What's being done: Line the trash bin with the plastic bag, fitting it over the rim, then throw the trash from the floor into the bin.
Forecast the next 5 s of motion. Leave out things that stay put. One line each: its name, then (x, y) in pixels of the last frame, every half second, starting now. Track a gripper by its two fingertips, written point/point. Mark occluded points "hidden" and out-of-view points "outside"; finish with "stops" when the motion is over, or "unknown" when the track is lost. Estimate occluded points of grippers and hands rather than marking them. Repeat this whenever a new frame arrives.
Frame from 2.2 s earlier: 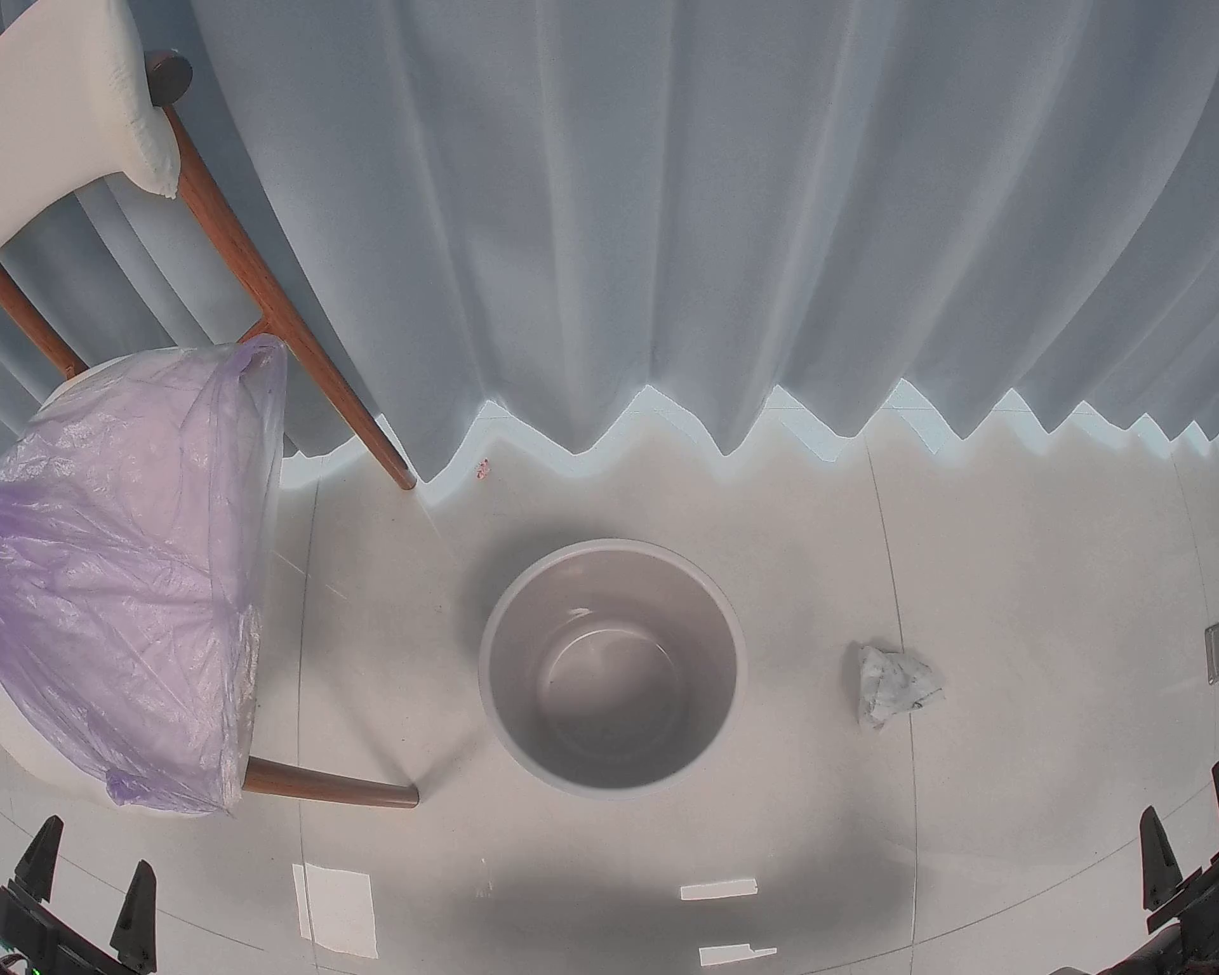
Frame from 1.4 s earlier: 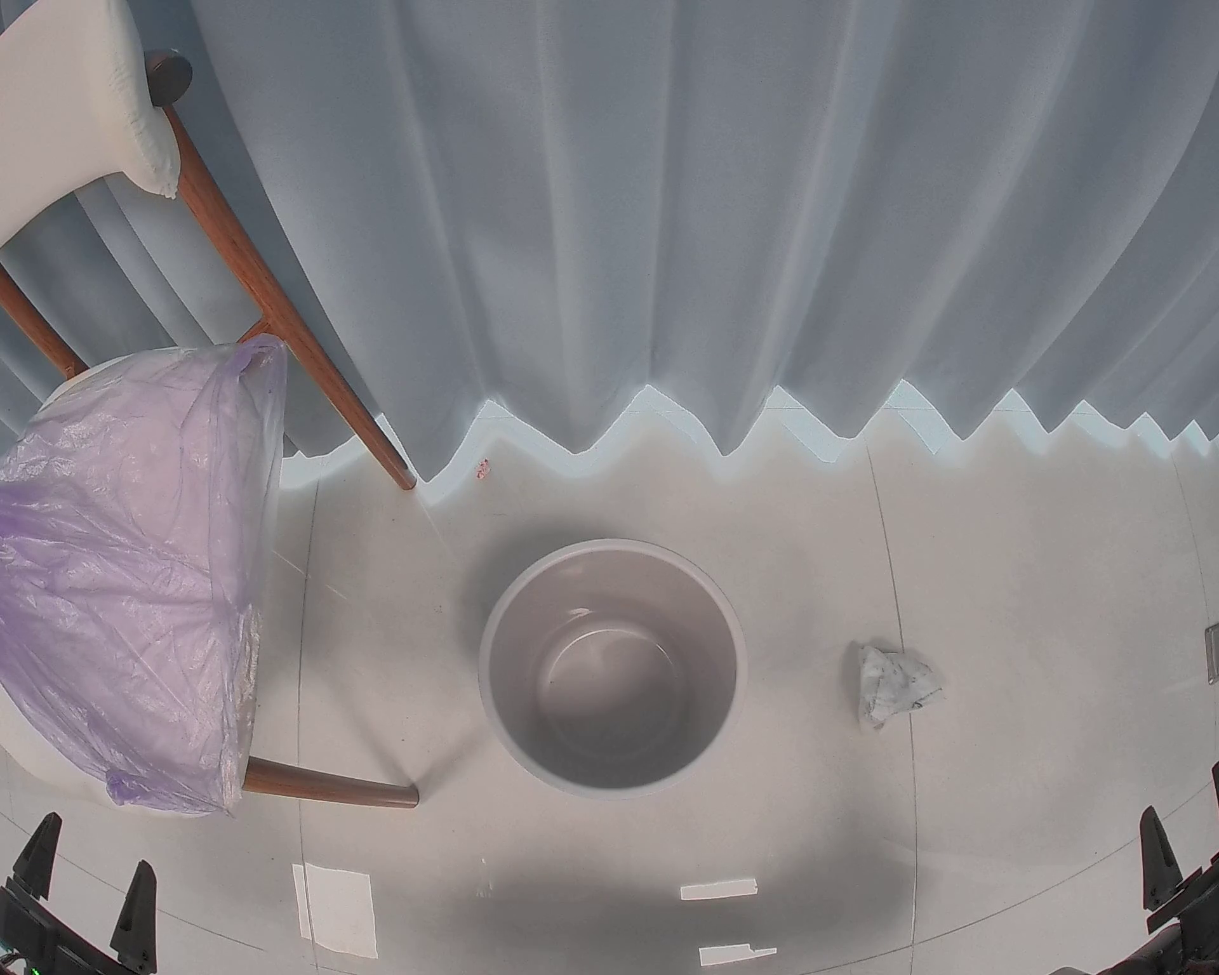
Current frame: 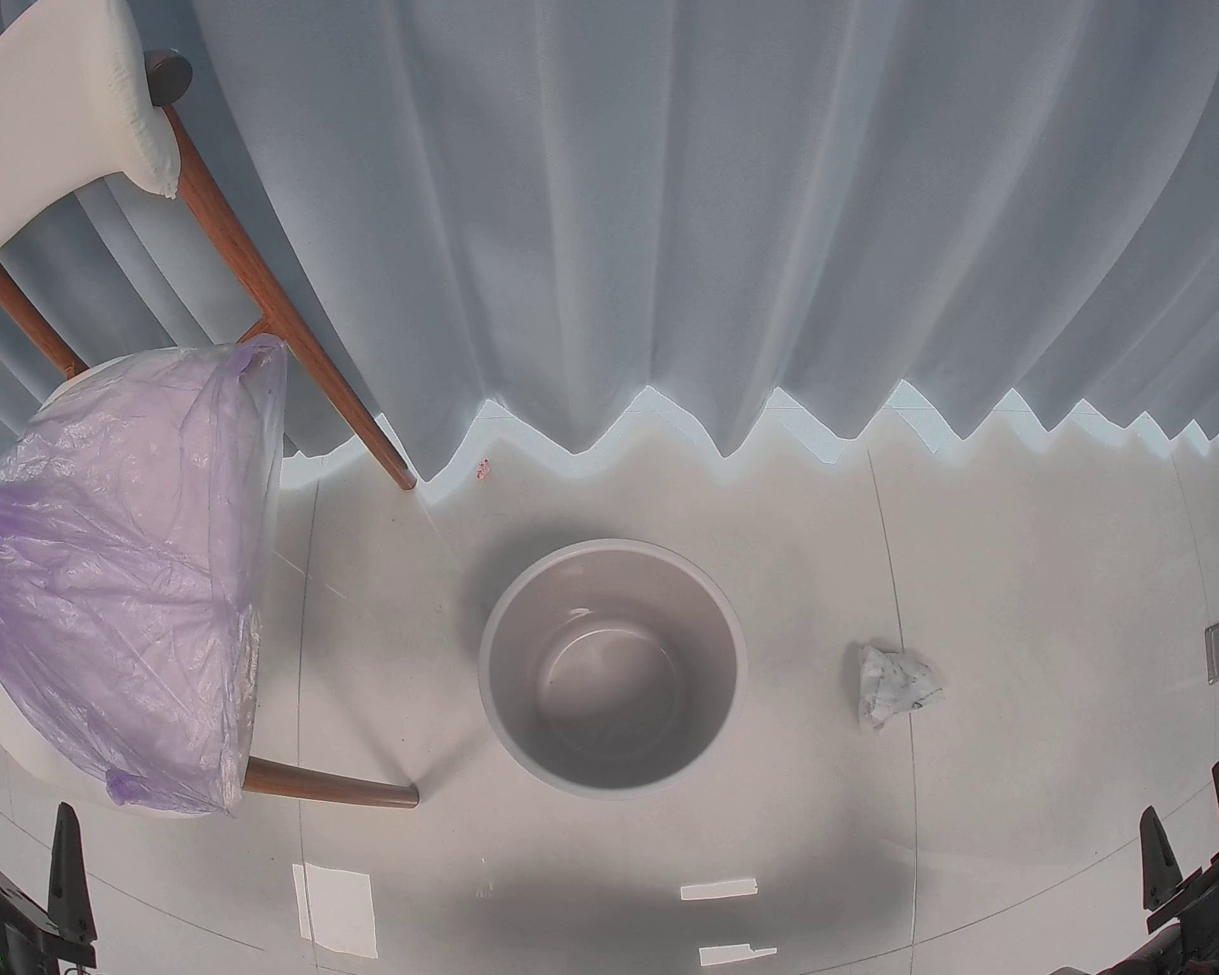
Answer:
robot's left gripper: outside/(65, 807) outside/(96, 840) outside/(73, 834) outside/(44, 838) outside/(23, 803) outside/(48, 777) outside/(90, 787) (11, 632)/(109, 795) (38, 672)/(142, 884) (86, 737)/(195, 957) (130, 838)/outside

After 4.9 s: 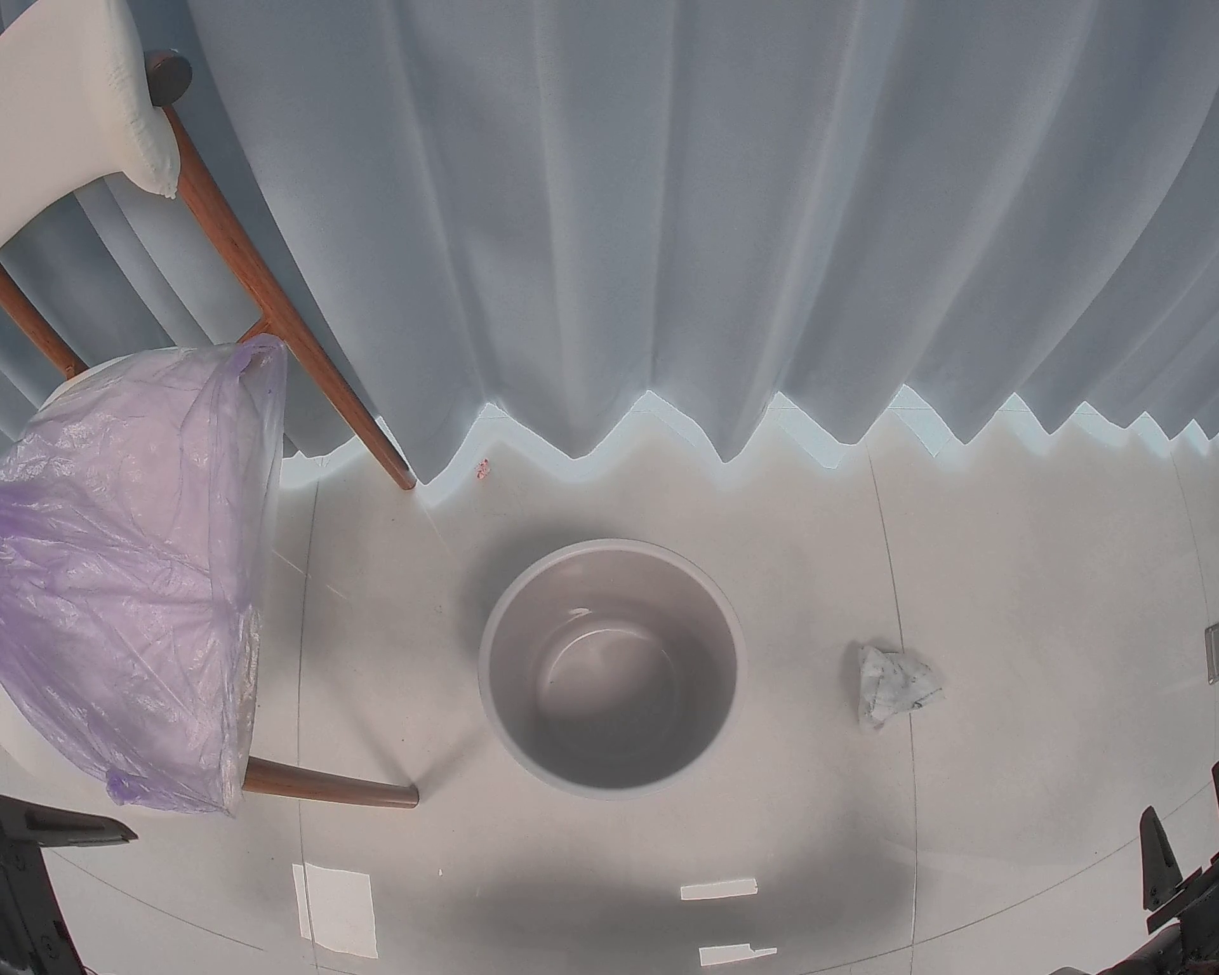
robot's left gripper: (122, 834)/outside (119, 762)/(234, 967) (83, 679)/(195, 842) (31, 609)/(142, 764) (63, 504)/(164, 671) (207, 488)/(321, 677) (99, 541)/(220, 659) (102, 558)/(214, 672) (131, 541)/(252, 659) (188, 584)/(307, 696) (189, 611)/(300, 718)

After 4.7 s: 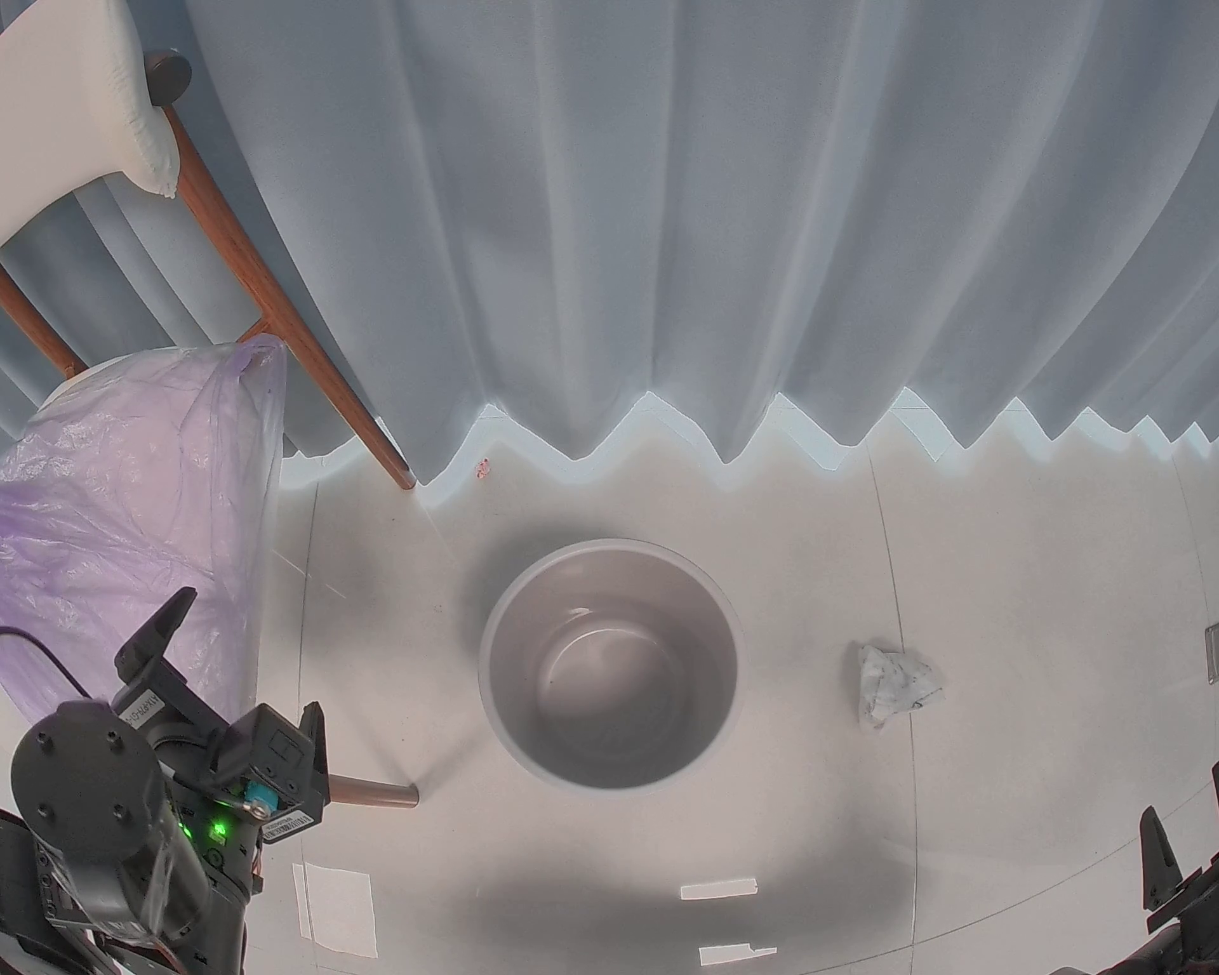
purple plastic bag: (137, 567) (137, 567) (137, 567) (147, 563) (164, 556) (200, 560) (237, 565) (249, 560) (286, 553) (321, 566) (366, 568)
robot's left gripper: (192, 599)/(309, 709) (185, 613)/(294, 719) (167, 594)/(275, 694) (230, 635)/(238, 643) (274, 628)/(280, 633) (327, 635)/(334, 640) (409, 619)/(415, 625) (327, 574)/(330, 576) (382, 561)/(384, 563) (434, 529)/(436, 529) (503, 515)/(505, 514)

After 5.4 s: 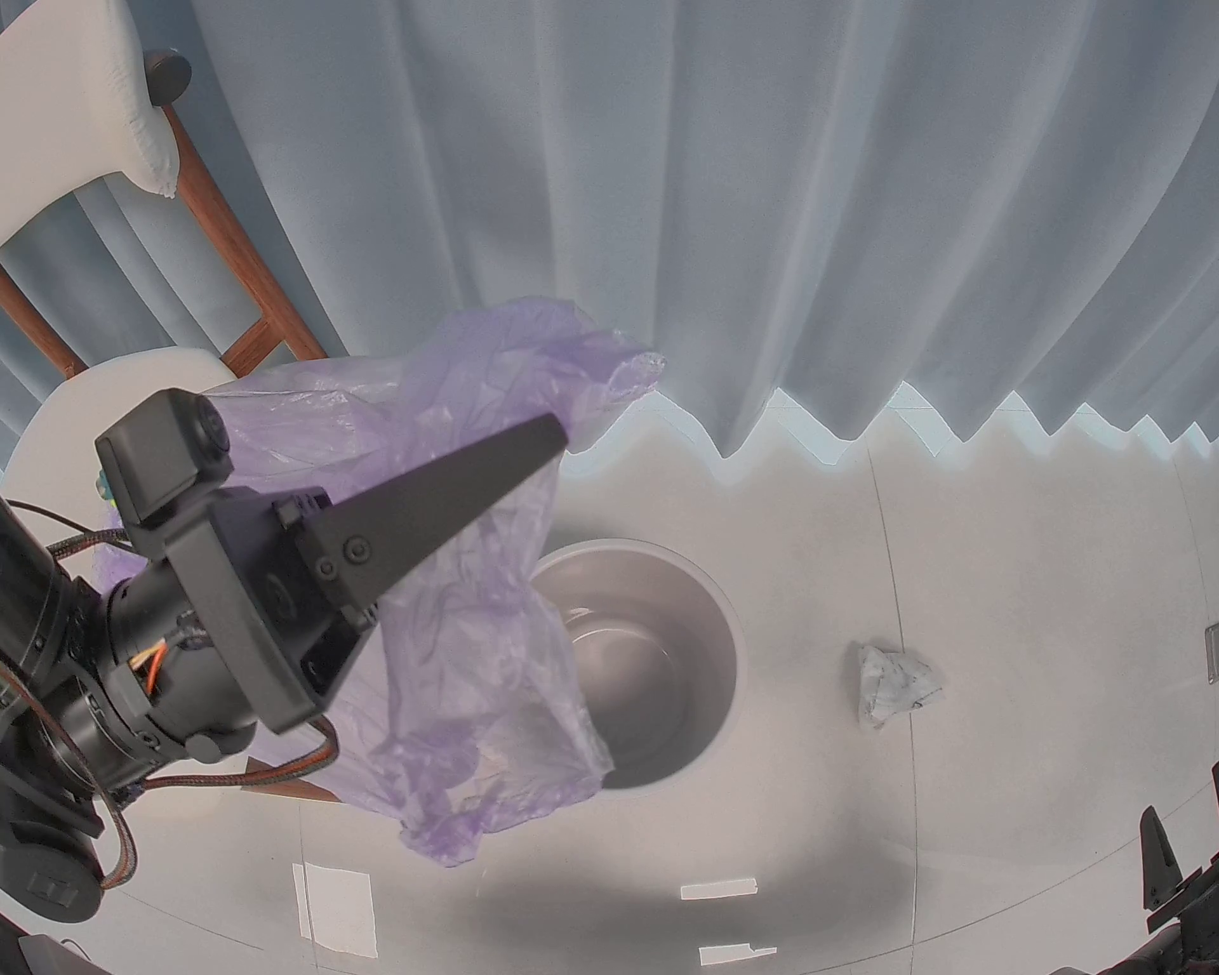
purple plastic bag: (404, 567) (462, 592) (521, 616) (579, 635) (636, 631) (656, 628) (620, 627) (584, 627) (557, 601) (512, 557) (469, 525)
robot's left gripper: (548, 433)/(550, 432) (700, 524)/(704, 526) (733, 477)/(737, 478) (777, 402)/(783, 400) (869, 318)/(880, 310) (669, 392)/(671, 390) (572, 549)/(575, 553) (530, 483)/(533, 487) (486, 438)/(488, 441) (428, 373)/(429, 374) (414, 389)/(415, 390)

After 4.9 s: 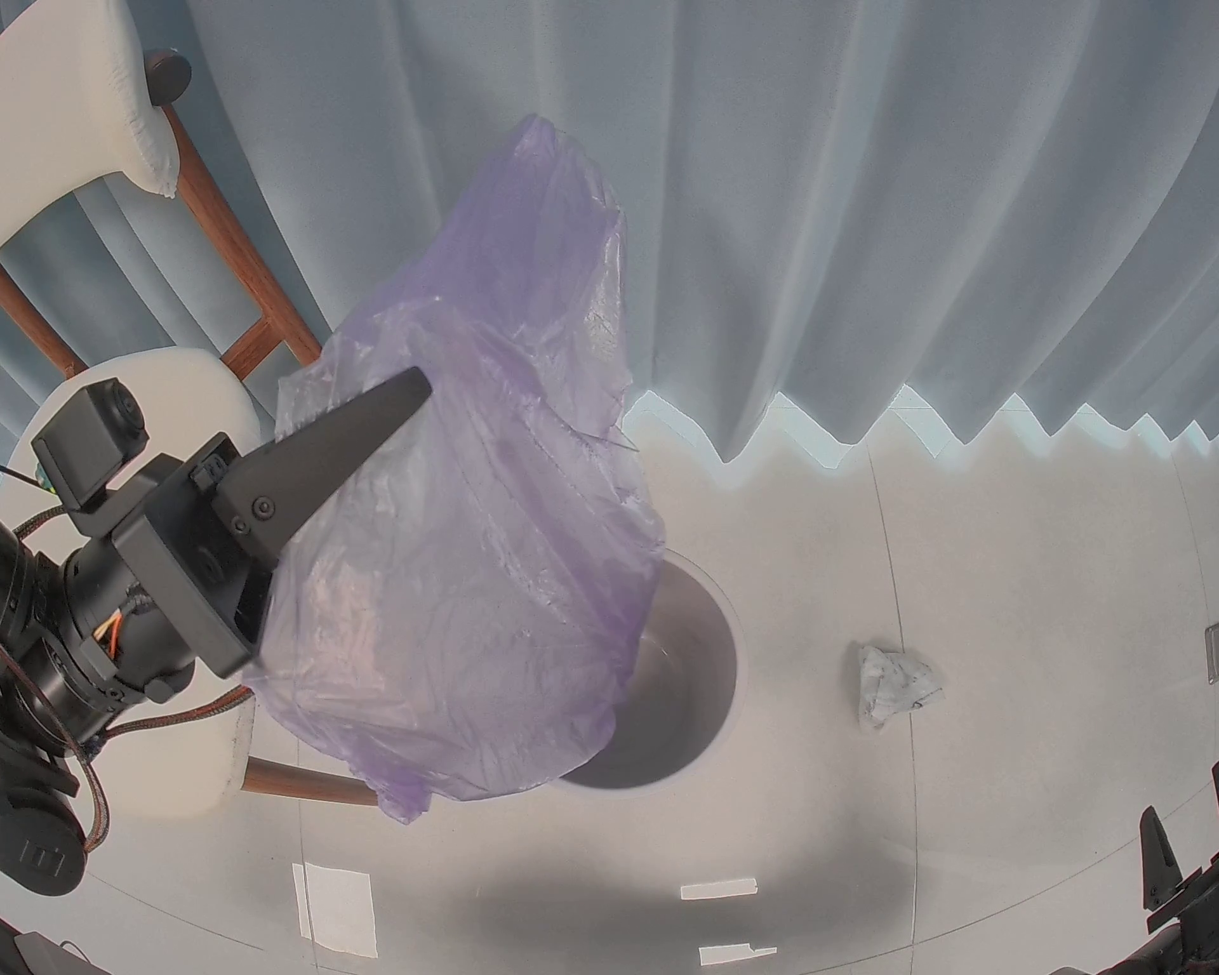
purple plastic bag: (467, 516) (481, 560) (495, 604) (525, 612) (550, 615) (570, 613) (581, 623) (590, 623) (596, 627) stops
robot's left gripper: (411, 381)/(412, 383) (468, 468)/(470, 471) (495, 547)/(497, 551) (500, 562)/(502, 566) (526, 586)/(529, 590) (544, 599)/(547, 602) (559, 626)/(563, 630) (560, 637)/(563, 640) (561, 649)/(564, 652) (561, 659)/(564, 661) (562, 667)/(565, 670)

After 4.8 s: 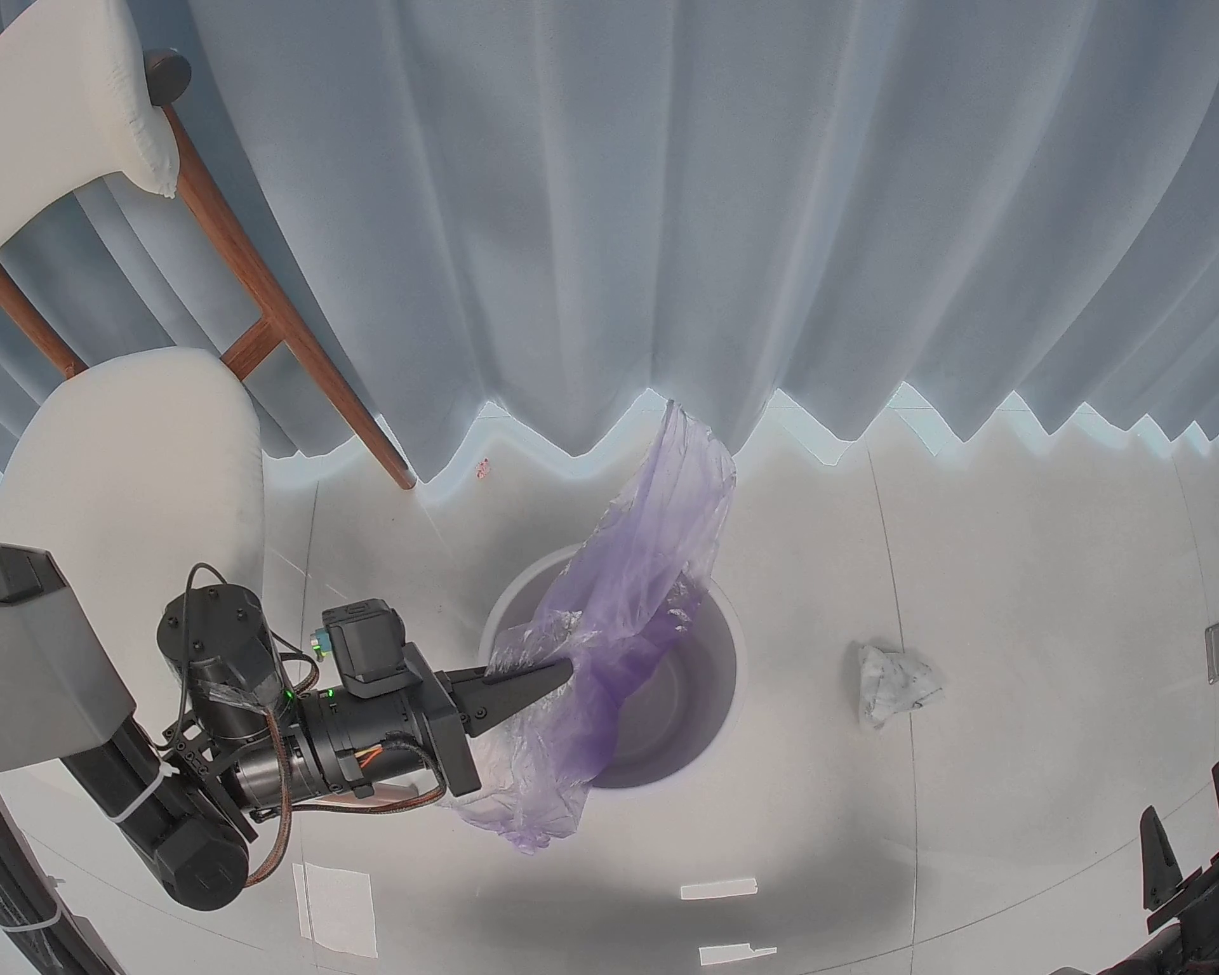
robot's right gripper: (1151, 812)/(1215, 772) (1151, 811)/(1214, 774) (1167, 796)/outside (1161, 806)/(1208, 773) (1174, 787)/(1197, 765) (1149, 782)/(1162, 758) (1094, 784)/(1107, 764) (1014, 834)/(1039, 807) (935, 837)/(975, 805) (876, 841)/(927, 808) (845, 778)/(897, 768)

